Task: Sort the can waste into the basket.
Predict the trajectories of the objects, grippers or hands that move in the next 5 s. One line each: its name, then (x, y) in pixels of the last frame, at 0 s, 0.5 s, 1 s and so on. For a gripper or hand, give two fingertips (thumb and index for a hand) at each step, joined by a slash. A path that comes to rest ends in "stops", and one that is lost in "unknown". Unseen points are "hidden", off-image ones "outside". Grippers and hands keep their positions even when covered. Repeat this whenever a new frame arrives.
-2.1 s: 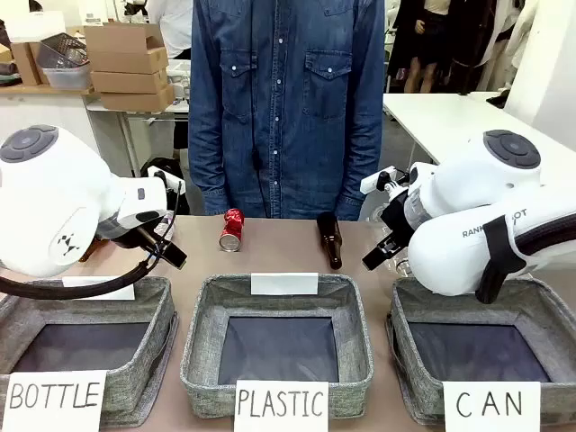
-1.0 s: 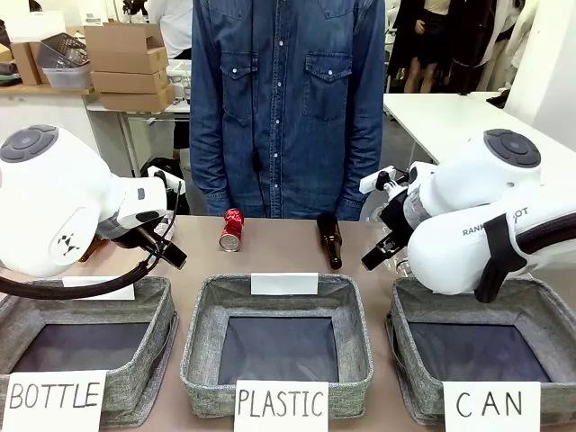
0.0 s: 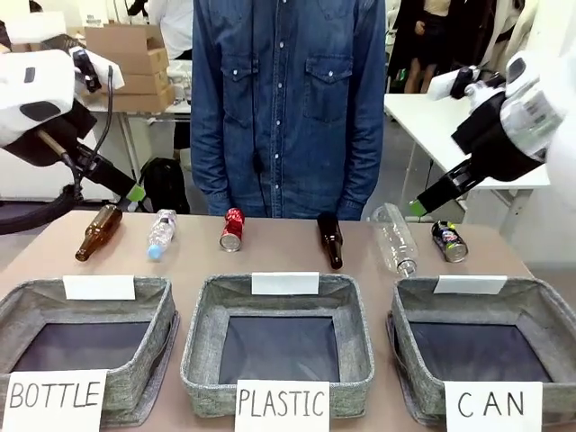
large clear plastic bottle: (394, 239) (394, 239) (394, 239) (394, 239) (394, 239) (375, 216) (352, 187) (315, 228) (278, 269) (241, 311) (253, 322)
hand on the right: outside outside outside outside (328, 180)/(328, 195) (330, 172)/(347, 191) (331, 163)/(371, 186) (301, 203)/(336, 230) (272, 243)/(302, 273) (242, 283)/(267, 317) (276, 262)/(294, 288)
robot's left gripper: (136, 195)/(101, 170) (133, 189)/(123, 178) (39, 120)/(70, 159) (40, 119)/(67, 162) stops
robot's right gripper: (452, 185)/(416, 206) (443, 185)/(416, 181) (523, 169)/(542, 115) (512, 180)/(526, 127) (521, 178)/(536, 126) (514, 193)/(505, 153) (541, 207)/(509, 187) (571, 206)/(574, 177) (535, 184)/(498, 169) (490, 237)/(452, 226) (487, 240)/(450, 230)

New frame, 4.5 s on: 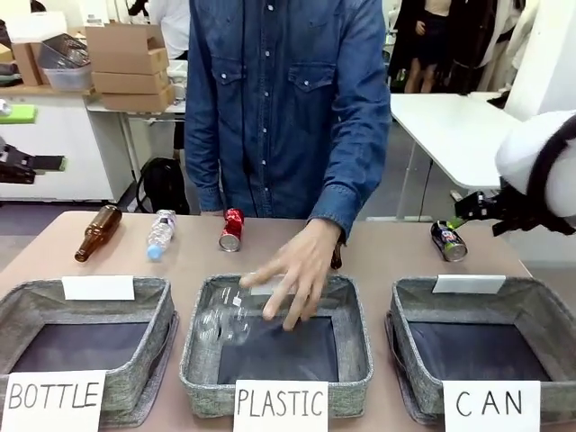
dark brown glass bottle: (330, 239) (330, 239) (330, 239) (330, 239) (330, 239) (330, 239) (330, 239) (330, 239) (320, 227) (271, 38) (275, 32)
large clear plastic bottle: (241, 311) (253, 322) (265, 334) (273, 341) stops
black Pepsi can: (448, 241) (448, 241) (448, 241) (448, 241) (449, 241) (451, 241) (464, 244) (481, 247) (558, 289) (571, 306) (556, 293)
hand on the left: (220, 231)/(213, 242) outside outside outside outside outside outside outside outside outside (234, 222)/(226, 236)
hand on the right: (242, 283)/(267, 317) (276, 262)/(294, 288) (311, 242)/(321, 259) (329, 229)/(334, 241) (322, 229)/(328, 240) (330, 232)/(335, 243) (323, 229)/(335, 241) (313, 226)/(334, 238) (305, 216)/(327, 229) (283, 40)/(256, 52) (287, 36)/(261, 44)
robot's right gripper: (490, 237)/(452, 226) (487, 240)/(450, 230) (479, 235)/(445, 232) (469, 243)/(435, 240) (452, 243)/(447, 243) (456, 243)/(443, 242) (456, 242)/(443, 241) (485, 249)/(471, 249) (574, 306)/outside outside (557, 290)/outside

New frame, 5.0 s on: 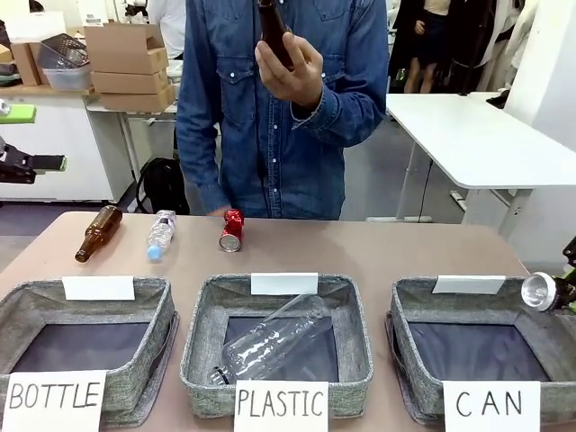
dark brown glass bottle: (275, 32) (269, 27) (263, 21) (257, 15) (193, 99) (97, 292) (75, 345) (72, 340) stops
black Pepsi can: (556, 293) (542, 318) (528, 343) (514, 367) stops
hand on the left: (234, 222)/(226, 236) (245, 159)/(245, 170) (257, 96)/(264, 104) (268, 33)/(284, 38) (210, 99)/(203, 120) (115, 284)/(74, 311) (113, 313)/(75, 334) (194, 196)/(178, 208) outside outside outside
hand on the right: (287, 36)/(261, 44) (296, 77)/(270, 82) (304, 118)/(279, 120) (313, 158)/(288, 158) (334, 218)/(335, 227) (334, 226)/(341, 238) (333, 224)/(339, 236) (333, 234)/(339, 244) (324, 231)/(330, 242) outside outside
robot's left gripper: (37, 118)/(65, 161) (37, 118)/(65, 161) (37, 118)/(65, 161) (37, 118)/(65, 161) (36, 118)/(65, 161) (37, 118)/(65, 161) (37, 118)/(65, 161) (37, 118)/(65, 161) (37, 118)/(65, 161) (129, 138)/(126, 167) (166, 144)/(152, 170)
robot's right gripper: (557, 290)/outside (557, 271)/outside (556, 266)/outside (511, 237)/(522, 232) (534, 217)/(533, 168) (531, 221)/(528, 173) stops

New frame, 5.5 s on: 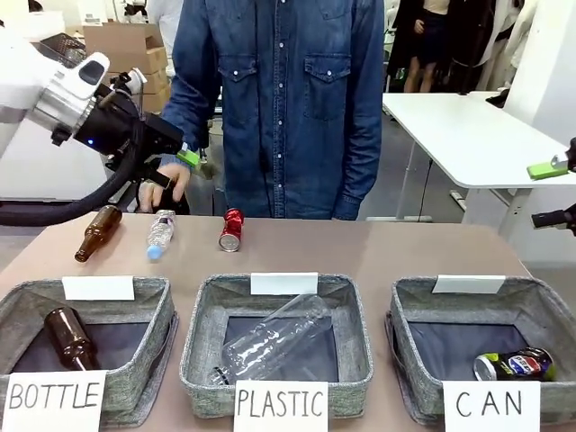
small plastic bottle with blue cap: (160, 234) (161, 231) (222, 124) (253, 14) (235, 193) (228, 342) (226, 347) stops
large clear plastic bottle: (273, 341) (273, 341) (273, 341) (273, 341) (273, 341) (287, 344) stops
hand on the left: (176, 199)/(156, 206) (177, 226)/(150, 232) (225, 119)/(214, 132) (240, 12)/(265, 22) (239, 163)/(221, 206) (252, 316)/(228, 346) (258, 258)/(240, 279) (212, 192)/(211, 203) (219, 230)/(212, 241) outside outside
hand on the right: outside outside outside outside outside (336, 232)/(342, 243) (337, 232)/(343, 243) (329, 233)/(335, 244) (317, 230)/(322, 241) (319, 229)/(324, 240) outside
robot's left gripper: (195, 164)/(169, 183) (110, 137)/(92, 167) (96, 142)/(77, 172) (12, 103)/(13, 148) (8, 103)/(14, 150) (37, 109)/(38, 153) outside/(6, 149) (68, 121)/(62, 161) (177, 151)/(147, 173) (217, 197)/(182, 202) (244, 225)/(210, 229)

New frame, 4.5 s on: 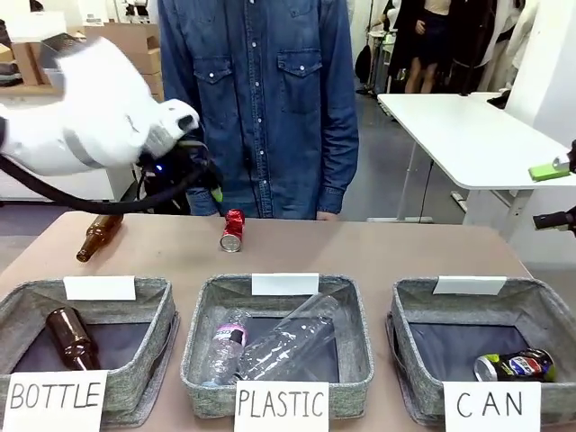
amber glass bottle: (100, 232) (100, 232) (100, 232) (100, 232) hidden (256, 24) (249, 29) (222, 36) (114, 334) stops
crushed red can: (232, 229) (232, 229) (231, 229) (232, 229) (249, 232) (303, 247) (154, 249) (4, 186) (2, 88) hidden hidden
hand on the left: outside outside outside (119, 222)/(90, 222) (159, 132)/(143, 138) (244, 2)/(272, 20) (239, 11)/(267, 34) (211, 24)/(239, 52) (134, 321)/(103, 341) (151, 298)/(130, 319) (199, 173)/(190, 183)
hand on the right: (319, 229)/(324, 240) outside outside outside outside outside outside outside (330, 231)/(337, 242) (332, 229)/(338, 241) outside
robot's left gripper: (217, 197)/(182, 202) (244, 225)/(210, 229) (242, 245)/(233, 245) (234, 241)/(233, 241) (264, 236)/(247, 237) (305, 261)/(290, 261) (40, 320)/(51, 318) outside outside outside outside

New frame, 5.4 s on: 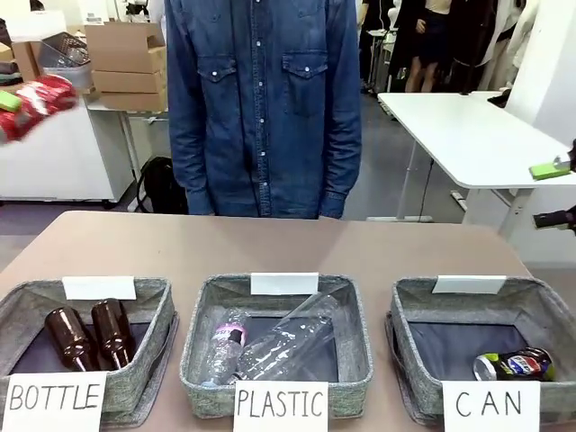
crushed red can: (30, 109) (122, 171) (214, 232) (216, 233) (358, 257) (466, 293) (474, 297) (471, 322) (468, 328) (465, 334) (464, 337)
black Pepsi can: (514, 367) (514, 367) (514, 367) (514, 367) (514, 367) (514, 367) (514, 367) (514, 367) (509, 365) (504, 362) (502, 361)
robot's left gripper: (30, 112)/(36, 138) (146, 182)/(147, 196) (196, 252)/(199, 250) (200, 254)/(202, 251) (341, 283)/(338, 266) (445, 309)/(441, 287) (463, 311)/(457, 289) (473, 308)/(465, 279) (476, 307)/(462, 264) (454, 273)/(434, 237) (319, 216)/(294, 199)
robot's right gripper: (532, 221)/(529, 174) (532, 221)/(529, 174) outside (554, 211)/(552, 163) outside outside outside outside outside outside (567, 236)/(545, 192)

